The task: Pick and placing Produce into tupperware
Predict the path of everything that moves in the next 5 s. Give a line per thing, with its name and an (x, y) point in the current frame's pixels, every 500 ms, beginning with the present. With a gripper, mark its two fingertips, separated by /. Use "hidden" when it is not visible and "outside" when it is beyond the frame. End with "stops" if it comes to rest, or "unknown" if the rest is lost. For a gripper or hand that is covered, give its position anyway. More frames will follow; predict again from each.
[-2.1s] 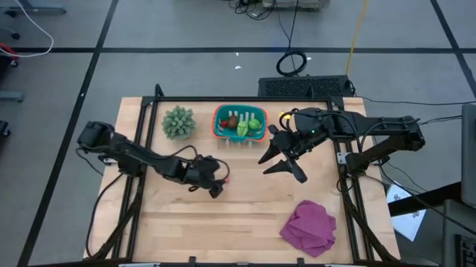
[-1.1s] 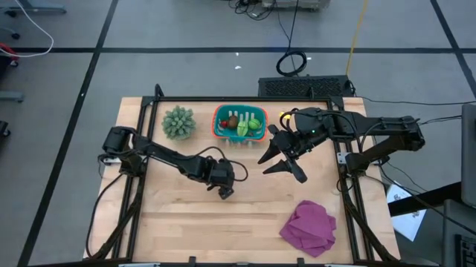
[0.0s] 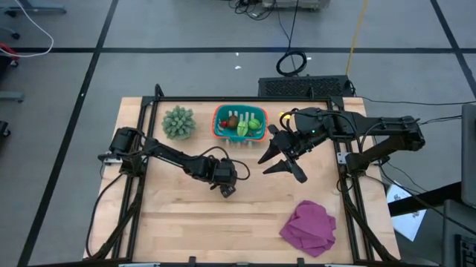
robot's left gripper: (223, 172)/(230, 183) (225, 175)/(228, 180) (223, 177)/(227, 182) (228, 163)/(231, 170) (233, 128)/(236, 135) (229, 103)/(234, 108) (235, 107)/(239, 112) (237, 112)/(241, 117) (238, 115)/(243, 120) (237, 114)/(244, 121) (229, 95)/(237, 104)
robot's right gripper: (264, 172)/(260, 164) (264, 172)/(260, 164) (261, 175)/(257, 167) (264, 166)/(260, 157) (274, 162)/(270, 153) (275, 163)/(270, 154) (274, 159)/(269, 150) stops

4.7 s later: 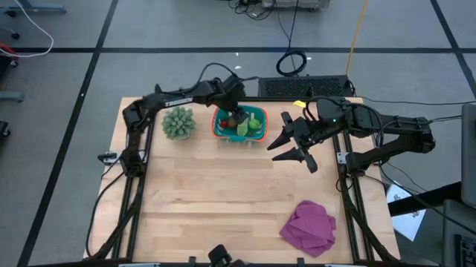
robot's left gripper: (236, 109)/(243, 116) (216, 93)/(224, 103) (183, 111)/(190, 125) (169, 122)/(177, 135) (179, 143)/(185, 155) (183, 151)/(189, 163) (180, 146)/(186, 157) (182, 148)/(186, 159) (185, 144)/(190, 154) (189, 138)/(194, 148) (192, 139)/(196, 149)
robot's right gripper: (274, 159)/(269, 150) (275, 159)/(271, 150) (293, 156)/(288, 147) (315, 158)/(309, 149) (303, 169)/(298, 161) (301, 171)/(297, 163) (298, 158)/(295, 151) (303, 159)/(299, 152) (306, 160)/(302, 153) (303, 156)/(299, 149) (299, 156)/(296, 150)

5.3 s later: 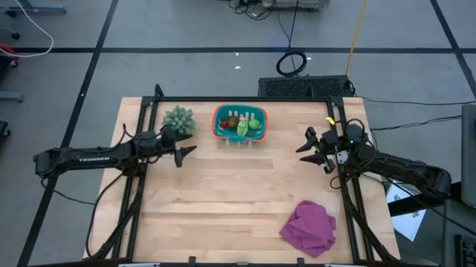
robot's left gripper: (194, 136)/(197, 147) (194, 138)/(198, 149) (192, 137)/(197, 147) (193, 139)/(197, 149) (193, 140)/(197, 150) (186, 133)/(189, 143) (183, 130)/(185, 140) stops
robot's right gripper: (300, 157)/(297, 151) (301, 157)/(297, 151) (297, 141)/(296, 134) (296, 138)/(296, 132) (300, 137)/(299, 131) (316, 140)/(315, 132) (320, 144)/(318, 136) stops

